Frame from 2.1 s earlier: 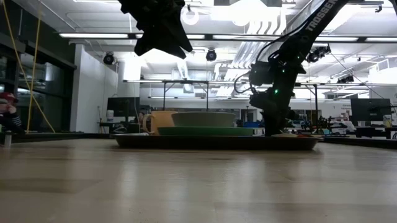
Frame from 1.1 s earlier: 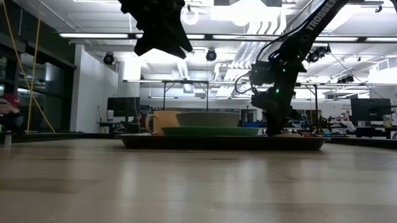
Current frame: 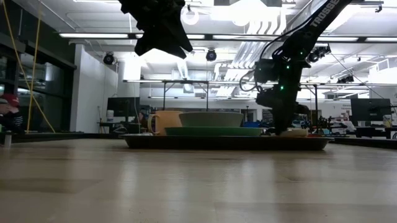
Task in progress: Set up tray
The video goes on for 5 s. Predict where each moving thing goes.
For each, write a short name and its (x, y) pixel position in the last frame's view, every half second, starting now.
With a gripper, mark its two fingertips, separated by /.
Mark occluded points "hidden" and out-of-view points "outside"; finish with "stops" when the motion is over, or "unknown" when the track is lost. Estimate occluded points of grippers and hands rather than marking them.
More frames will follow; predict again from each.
beige utensil: (288, 134) (292, 130) (296, 125) (296, 125) (295, 128) (296, 129) (294, 131) (292, 133) stops
robot's right gripper: (277, 135)/(277, 135) (276, 123)/(276, 123) (288, 125)/(288, 125) (288, 126)/(288, 126) (286, 131)/(286, 131) (287, 131)/(287, 131) (283, 133)/(283, 133) (285, 135)/(285, 135) (283, 135)/(283, 135) stops

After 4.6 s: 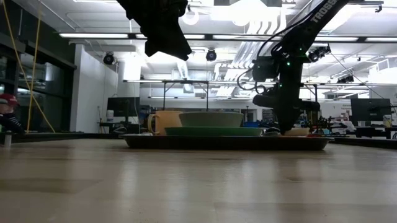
dark serving tray: (227, 142) (227, 142) (227, 142) (227, 142) (227, 142) (227, 142) (227, 142) (228, 142) (234, 142) stops
robot's right gripper: (283, 134)/(283, 134) (282, 134)/(282, 134) (278, 134)/(278, 134) (281, 134)/(281, 134) (280, 136)/(280, 136) (280, 144)/(280, 144) (283, 145)/(283, 145) (286, 146)/(290, 146) (287, 141)/(292, 141) (286, 136)/(291, 136) (293, 137)/(298, 137)

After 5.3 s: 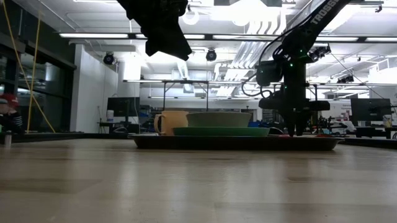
robot's left gripper: (187, 59)/(190, 52) (187, 59)/(190, 51) (187, 59)/(190, 51) (187, 59)/(190, 51) (187, 59)/(190, 51) (187, 59)/(190, 51) (187, 59)/(190, 51) (189, 56)/(192, 47) (189, 55)/(192, 47) (171, 41)/(172, 33) (154, 6)/outside
robot's right gripper: (292, 137)/(297, 137) (294, 137)/(298, 137) (294, 137)/(299, 137) (296, 141)/(301, 141) (296, 141)/(301, 141) (295, 140)/(301, 141) (297, 135)/(303, 135) (295, 128)/(300, 129) (293, 128)/(300, 129) (289, 118)/(296, 120) (287, 79)/(291, 82)

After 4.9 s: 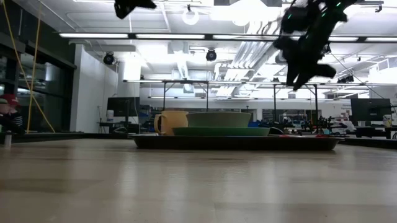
robot's left gripper: (156, 12)/(156, 1) outside outside outside outside outside outside outside outside outside outside
robot's right gripper: (286, 88)/(291, 91) (296, 48)/(299, 53) (304, 34)/(307, 39) (314, 18)/(317, 24) (336, 1)/(338, 8) outside/(358, 1) outside/(366, 1) outside outside outside outside

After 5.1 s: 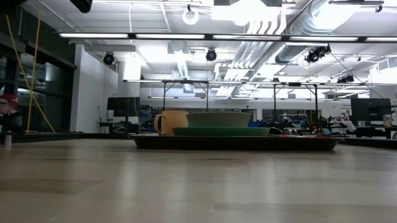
robot's left gripper: outside outside outside outside (104, 3)/outside (104, 25)/(93, 12) (107, 43)/(98, 32) (108, 48)/(99, 38) (108, 51)/(100, 41) (106, 62)/(99, 52) (99, 85)/(92, 76)
robot's right gripper: outside outside (328, 20)/(328, 26) (316, 38)/(316, 44) (315, 42)/(315, 47) (305, 60)/(305, 65) (304, 66)/(305, 70) (306, 77)/(307, 80) (302, 76)/(303, 79) stops

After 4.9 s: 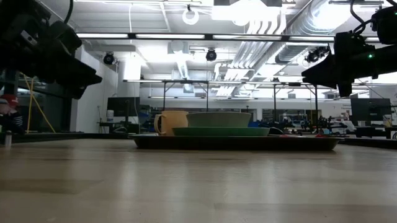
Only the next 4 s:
robot's left gripper: (100, 82)/(93, 73) (97, 89)/(90, 81) stops

